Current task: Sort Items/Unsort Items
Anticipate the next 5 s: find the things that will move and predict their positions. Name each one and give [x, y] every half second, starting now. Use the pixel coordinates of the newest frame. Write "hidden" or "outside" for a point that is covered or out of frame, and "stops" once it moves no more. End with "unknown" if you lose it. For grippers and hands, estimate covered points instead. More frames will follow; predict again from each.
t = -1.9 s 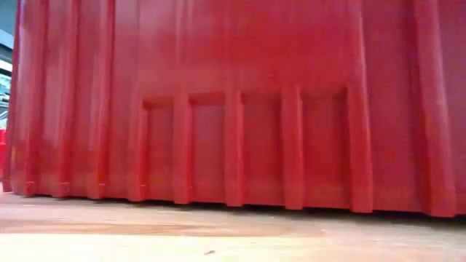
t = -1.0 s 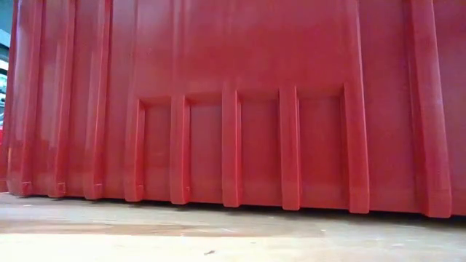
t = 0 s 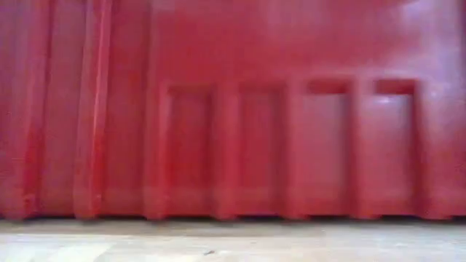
red ribbed plastic bin: [237, 106] [232, 123] [232, 128] stops

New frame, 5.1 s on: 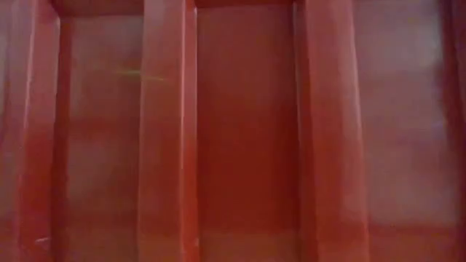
red ribbed plastic bin: [233, 131] [233, 131] [233, 131] [233, 131] [233, 131] [233, 131] [233, 131] [233, 131] [223, 108] [214, 91] [216, 91]

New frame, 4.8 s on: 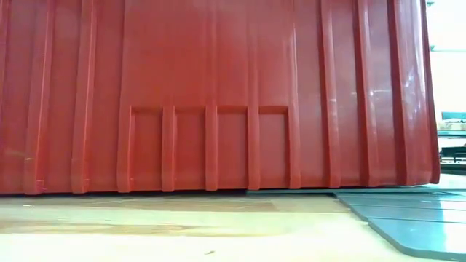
gray slotted divider panel: [422, 219] [422, 219] [425, 220] [436, 216] [451, 203] [457, 198] [457, 198] [457, 198] [447, 201] [439, 204] [437, 206]

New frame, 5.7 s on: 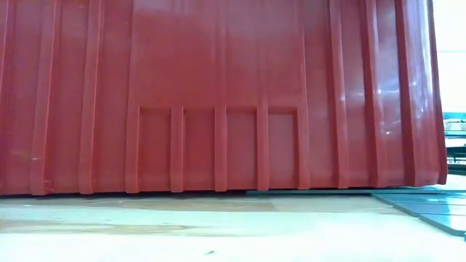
gray slotted divider panel: [435, 208] [435, 208] [435, 208] [438, 204] [441, 200] [446, 154] [451, 65] hidden hidden hidden hidden
flat gray divider panel: [346, 189] [346, 189] [346, 189] [345, 186] [343, 183] [343, 184] [346, 189] [346, 189] [346, 189] [351, 189] [362, 189]

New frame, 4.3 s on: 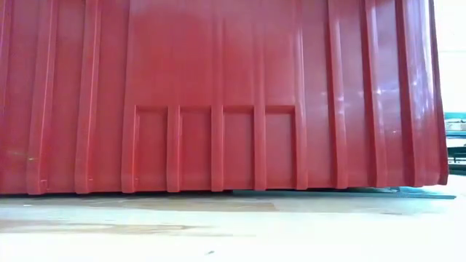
red ribbed plastic bin: [218, 91] [221, 95] [224, 98] [223, 95] [224, 94] [224, 92] [223, 92] [221, 92] [217, 91] [213, 90] [211, 90]
flat gray divider panel: [346, 189] [357, 189] [368, 189] [365, 189] [364, 189] [364, 189] [362, 189] [354, 189] [344, 188] [335, 187] [331, 186]

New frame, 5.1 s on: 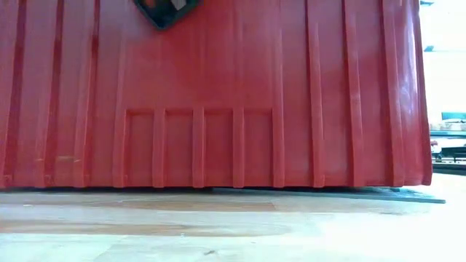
red ribbed plastic bin: [211, 90] [211, 90] [211, 90] [211, 90] [211, 90] [212, 78] [215, 50] [214, 69] [211, 86] [210, 90] [210, 90]
gray slotted divider panel: hidden hidden hidden [460, 194] [453, 195] [460, 169] [438, 51] [434, 121] [442, 99] [445, 92] [446, 91]

